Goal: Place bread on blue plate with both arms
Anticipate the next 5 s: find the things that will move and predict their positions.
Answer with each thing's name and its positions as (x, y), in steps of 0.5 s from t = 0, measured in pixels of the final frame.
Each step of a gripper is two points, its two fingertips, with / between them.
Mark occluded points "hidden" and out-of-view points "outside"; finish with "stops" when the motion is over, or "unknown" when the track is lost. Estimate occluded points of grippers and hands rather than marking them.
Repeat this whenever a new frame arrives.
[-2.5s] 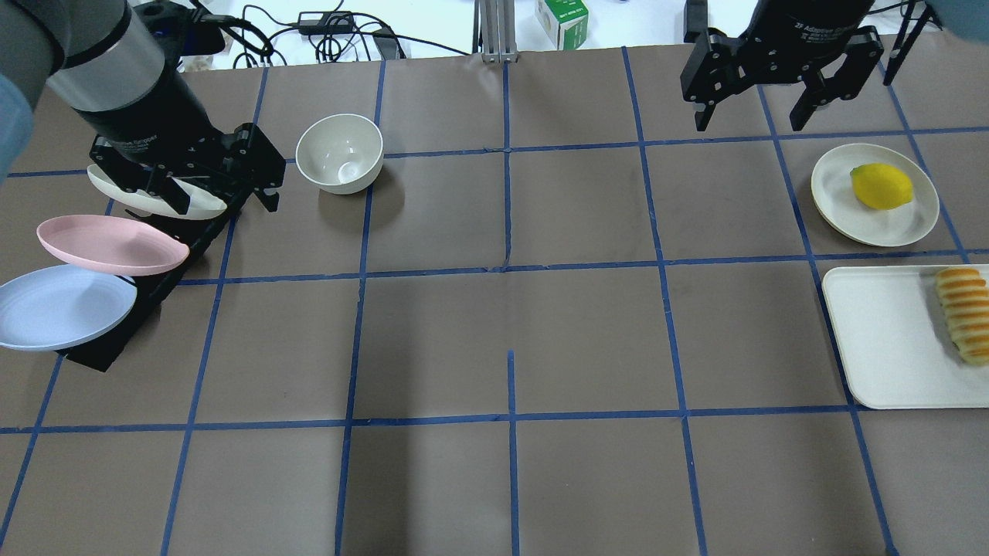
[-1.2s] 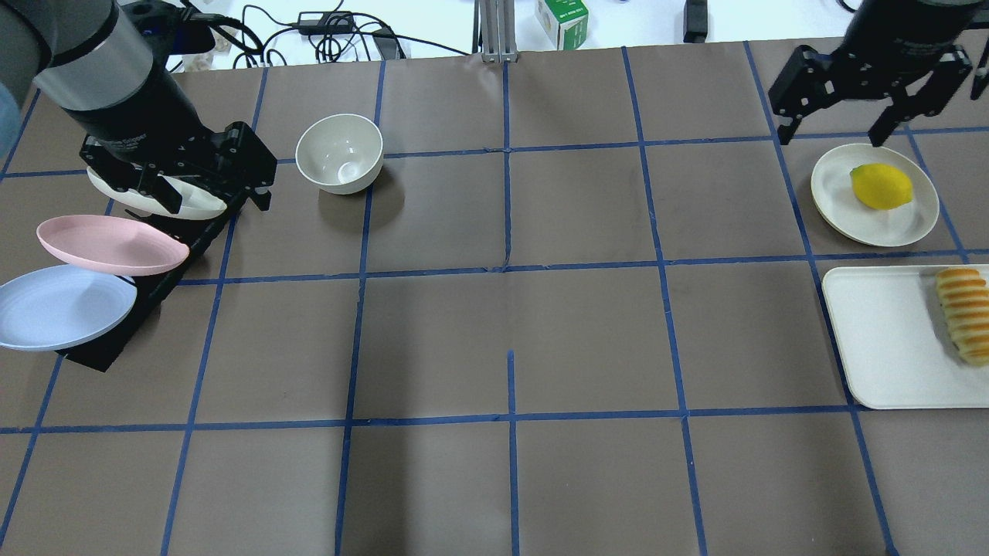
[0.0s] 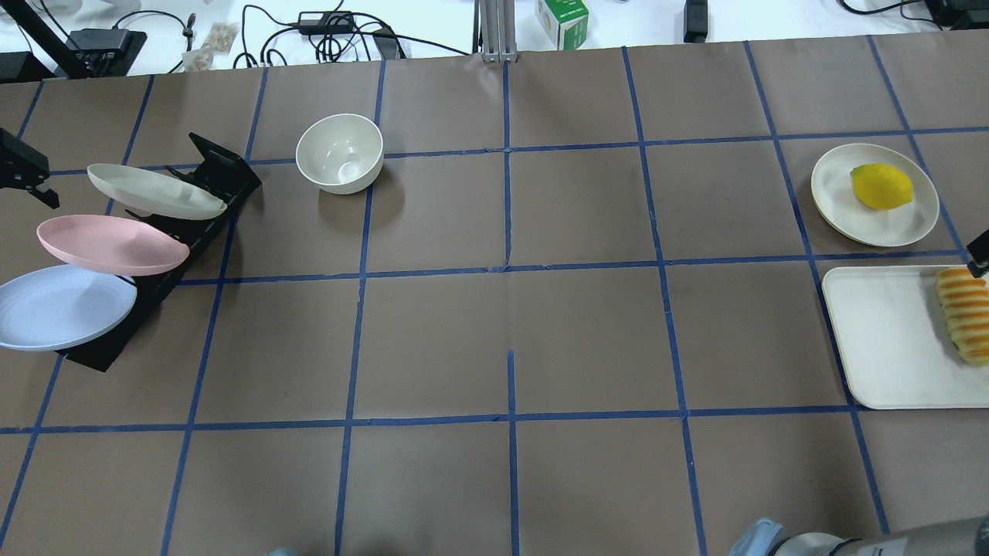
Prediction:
blue plate: (62, 307) (62, 307) (62, 307) (62, 307) (62, 307) (62, 307) (65, 307) (69, 304) (64, 302) (43, 299) (27, 283)
striped bread loaf: (967, 314) (967, 314) (967, 314) (967, 314) (967, 313) (968, 309) (970, 305) (975, 298) (978, 289) (973, 276) (956, 261)
robot's left gripper: outside/(46, 205) outside outside outside outside/(8, 276) outside/(28, 288) outside/(30, 299) (6, 306)/(6, 306) outside outside outside
robot's right gripper: (973, 270)/outside (954, 291)/outside (950, 303)/outside (946, 305)/outside (953, 307)/(981, 302) (964, 301)/(970, 300) (965, 298)/(971, 297) (973, 287)/(978, 286) (976, 278)/(982, 277) (973, 262)/(980, 261) (950, 248)/(956, 247)

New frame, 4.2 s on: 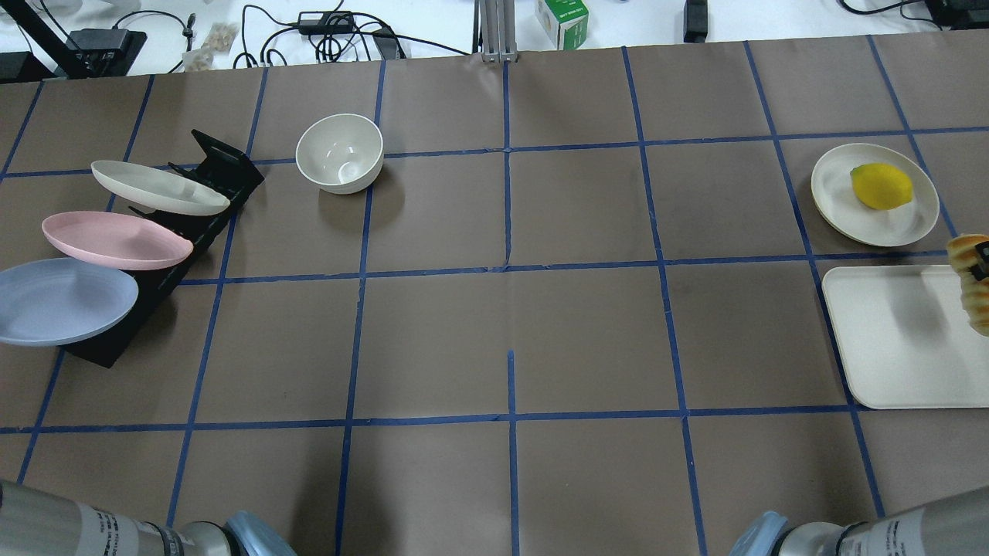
blue plate: (59, 301) (29, 297) (50, 254) (180, 179) (324, 152) (441, 163) (497, 205) (522, 229) (522, 242) (521, 253) (521, 253)
striped bread loaf: (978, 284) (969, 269) (931, 252) (916, 242) (905, 232) (894, 225) (889, 224) (875, 222) (796, 206) (690, 197) (601, 222)
robot's left gripper: outside outside outside (93, 186)/(93, 186) (275, 154)/(275, 154) (379, 182)/(379, 182) (445, 232)/(445, 232) (468, 249)/(468, 249) (467, 267)/(467, 267) (432, 265)/(463, 239) (323, 216)/(379, 192)
robot's right gripper: (976, 271)/(982, 269) (970, 257)/(977, 256) (921, 239)/(928, 238) (903, 226)/(909, 225) (897, 217)/(904, 216) (884, 212)/(891, 211) (877, 210)/(884, 210) (867, 208)/(874, 208) (791, 184)/(798, 183) (684, 176)/(691, 176) (594, 201)/(601, 201)

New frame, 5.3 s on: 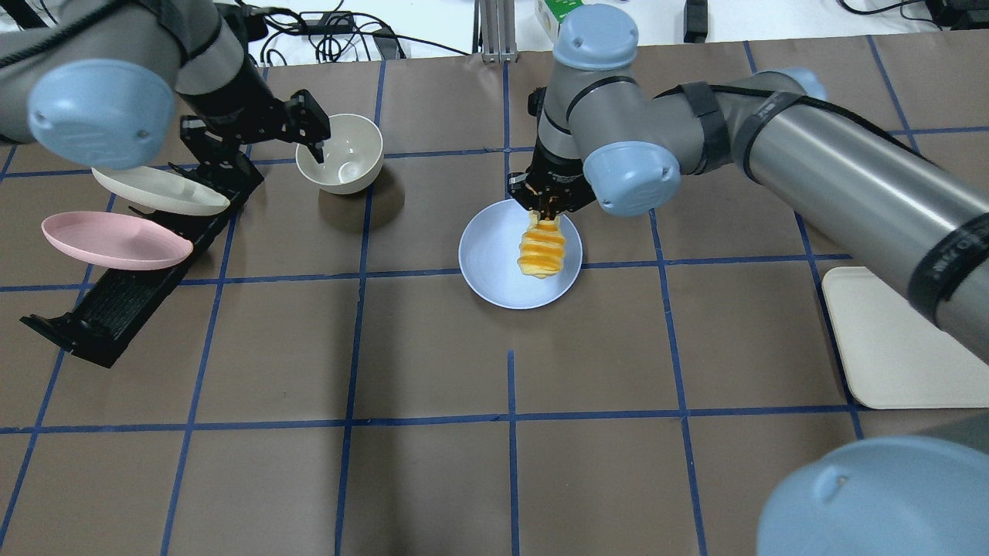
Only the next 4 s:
striped bread loaf: (542, 244) (524, 256) (539, 256) stops
robot's left gripper: (251, 176)/(319, 161) (202, 178)/(279, 169) (195, 214)/(273, 205) (190, 230)/(270, 223) stops
robot's right gripper: (543, 220)/(549, 221) (518, 237)/(524, 238) (507, 229)/(545, 231) (511, 189)/(571, 189) (597, 170)/(672, 163) (633, 185)/(712, 175) (649, 183)/(728, 173) stops

